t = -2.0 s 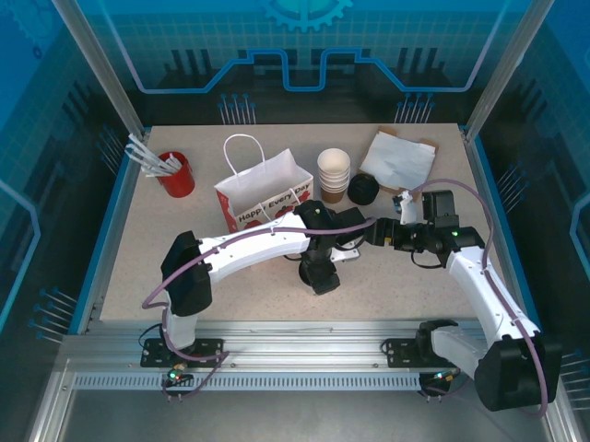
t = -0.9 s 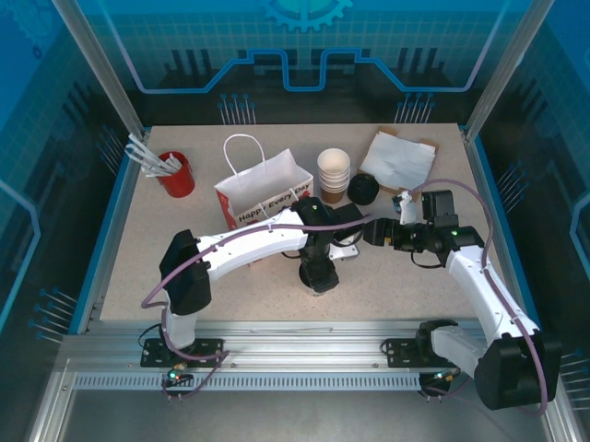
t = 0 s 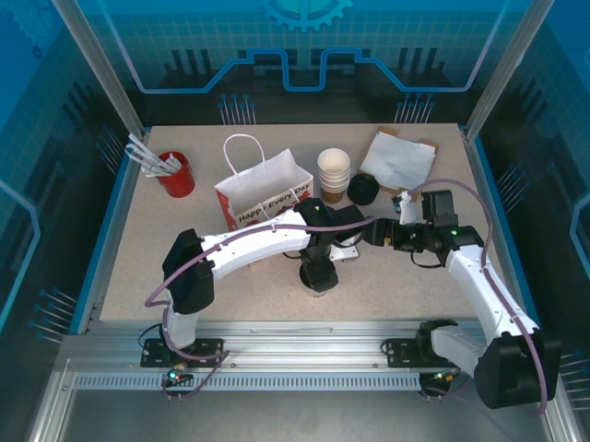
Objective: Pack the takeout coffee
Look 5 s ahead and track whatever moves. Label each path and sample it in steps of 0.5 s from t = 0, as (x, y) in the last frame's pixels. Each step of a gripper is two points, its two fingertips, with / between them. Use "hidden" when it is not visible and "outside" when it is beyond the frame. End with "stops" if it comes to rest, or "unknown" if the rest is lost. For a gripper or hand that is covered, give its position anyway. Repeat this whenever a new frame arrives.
white coffee cup with black lid: (315, 278) (315, 278) (315, 278) (315, 277) (312, 272) (311, 267) (306, 259) (280, 215) (254, 171) (251, 172) (251, 181)
robot's left gripper: (311, 260)/(321, 285) (311, 260)/(321, 284) (310, 260)/(321, 285) (311, 261)/(320, 283) (311, 252)/(323, 273) (304, 253)/(320, 271) (308, 252)/(323, 271) (300, 185)/(318, 203) (228, 154)/(250, 167) (226, 165)/(246, 180) (232, 170)/(250, 185)
robot's right gripper: (362, 232)/(380, 236) (362, 233)/(380, 236) (362, 233)/(380, 236) (362, 233)/(380, 237) (362, 233)/(380, 237) (362, 234)/(380, 238) (366, 222)/(386, 225) (372, 199)/(394, 201) (322, 186)/(343, 182) (295, 168)/(311, 163) (295, 173)/(308, 168)

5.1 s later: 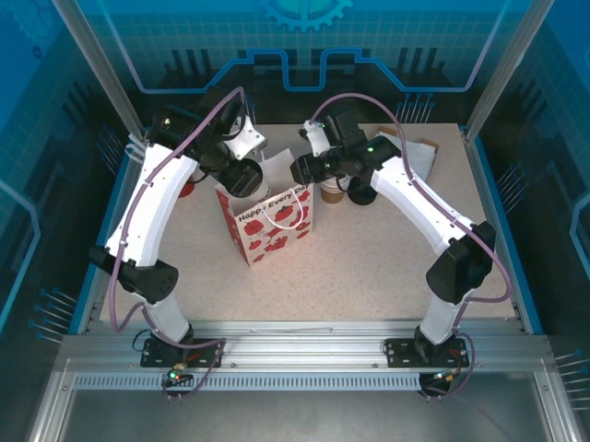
white coffee cup with black lid: (251, 182) (251, 189) (252, 196) (251, 202) (250, 205) hidden hidden hidden hidden hidden hidden
robot's left gripper: (232, 171)/(250, 186) (238, 179)/(254, 195) (242, 182)/(256, 199) (242, 190)/(255, 206) (242, 193)/(254, 209) (242, 198)/(254, 214) (242, 203)/(254, 219) stops

